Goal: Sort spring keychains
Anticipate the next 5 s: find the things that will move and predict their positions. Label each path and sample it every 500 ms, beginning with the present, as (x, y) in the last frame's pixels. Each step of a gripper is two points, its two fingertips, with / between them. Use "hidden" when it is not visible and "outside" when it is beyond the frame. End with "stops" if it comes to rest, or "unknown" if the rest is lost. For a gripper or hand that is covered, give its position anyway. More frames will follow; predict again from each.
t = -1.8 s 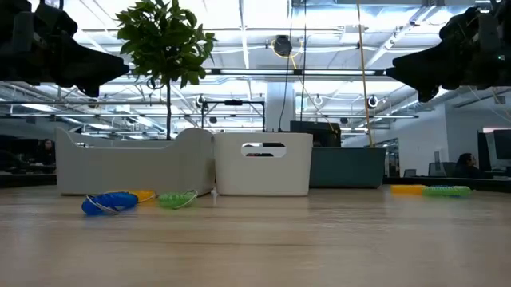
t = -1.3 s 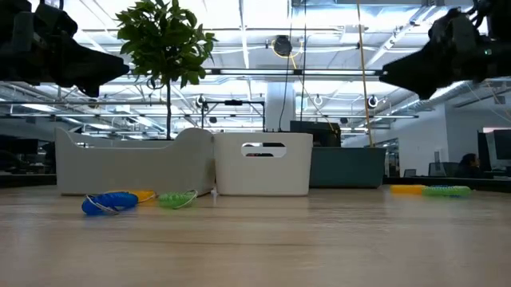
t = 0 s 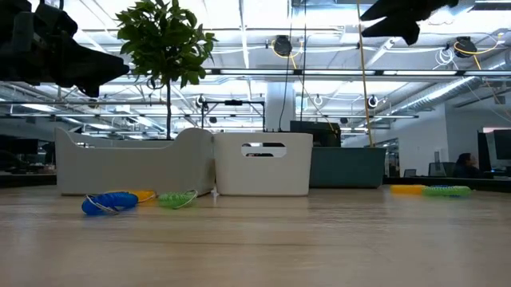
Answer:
green spring keychain: (446, 191) (446, 191) (446, 191) (446, 191) (446, 191) (446, 191) (446, 191) (446, 191) (452, 192) (454, 192) (438, 153)
robot's right gripper: (358, 21)/(360, 34) (372, 26)/(372, 39) (407, 50)/(403, 60) (449, 38)/(435, 57) (463, 65)/(444, 78) (481, 127)/(460, 133) (475, 157)/(457, 159) (469, 192)/(450, 187) (464, 198)/(458, 196) (458, 197)/(457, 197) (438, 155)/(438, 155)

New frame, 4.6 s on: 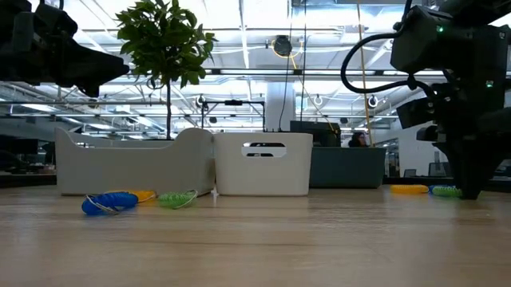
green spring keychain: (454, 192) (434, 144) (440, 89) (452, 52) (428, 59) (391, 89) (365, 108) (351, 118) hidden hidden hidden
robot's right gripper: (456, 195)/(455, 195) (441, 145)/(441, 145) (447, 84)/(447, 84) (464, 45)/(464, 45) (434, 58)/(434, 58) (393, 89)/(393, 89) (367, 109)/(367, 109) (353, 130)/(353, 130) (350, 153)/(350, 153) (349, 165)/(349, 165) (351, 165)/(349, 163)

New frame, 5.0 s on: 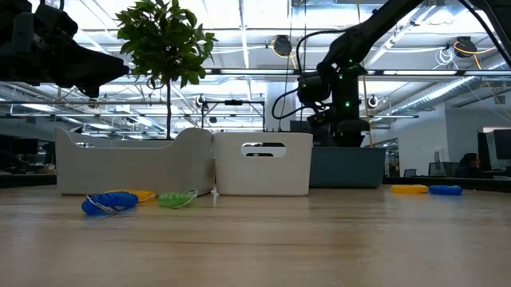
robot's right gripper: (351, 165)/(349, 163) (344, 135)/(343, 134) (315, 112)/(317, 111) (305, 97)/(310, 97) (340, 98)/(341, 100) (397, 92)/(394, 99) (495, 93)/(488, 106) outside outside outside outside

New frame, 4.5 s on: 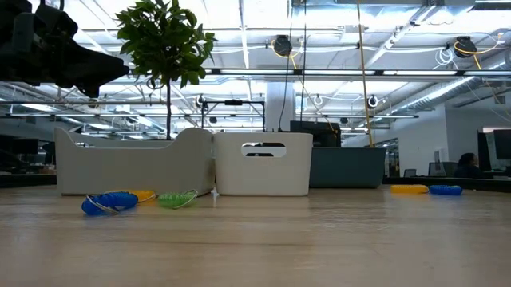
green spring keychain: hidden hidden hidden (481, 45) (445, 62) (384, 91) (354, 105) (334, 119) (334, 136) hidden hidden
robot's right gripper: outside outside outside (489, 70)/(489, 70) (410, 67)/(410, 67) (373, 92)/(373, 92) (351, 103)/(351, 103) (328, 114)/(328, 114) (335, 136)/(335, 136) (338, 157)/(338, 157) (341, 169)/(341, 169)

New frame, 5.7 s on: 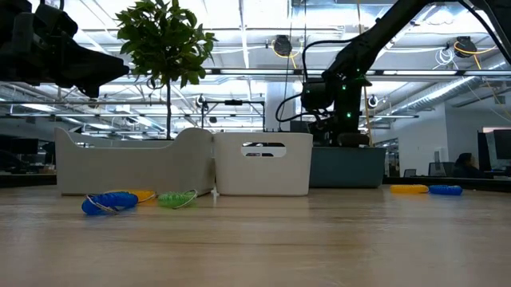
robot's right gripper: (343, 174)/(340, 171) (337, 156)/(334, 153) (335, 123)/(334, 122) (332, 111)/(333, 112) (350, 88)/(348, 92) (431, 38)/(418, 52) outside outside outside outside outside

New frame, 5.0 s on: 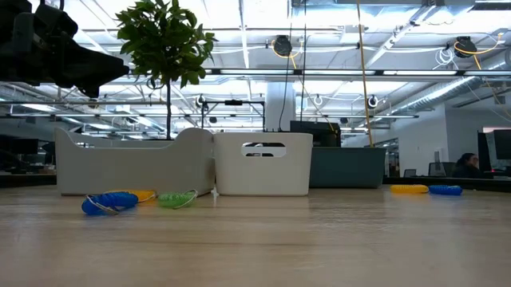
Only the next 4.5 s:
orange spring keychain: hidden hidden hidden hidden hidden (439, 101) (394, 109) (349, 116) (297, 122) (266, 126)
robot's right gripper: outside outside outside outside outside (443, 96)/(443, 96) (406, 103)/(406, 103) (361, 103)/(361, 103) (295, 106)/(295, 106) (272, 139)/(272, 139)

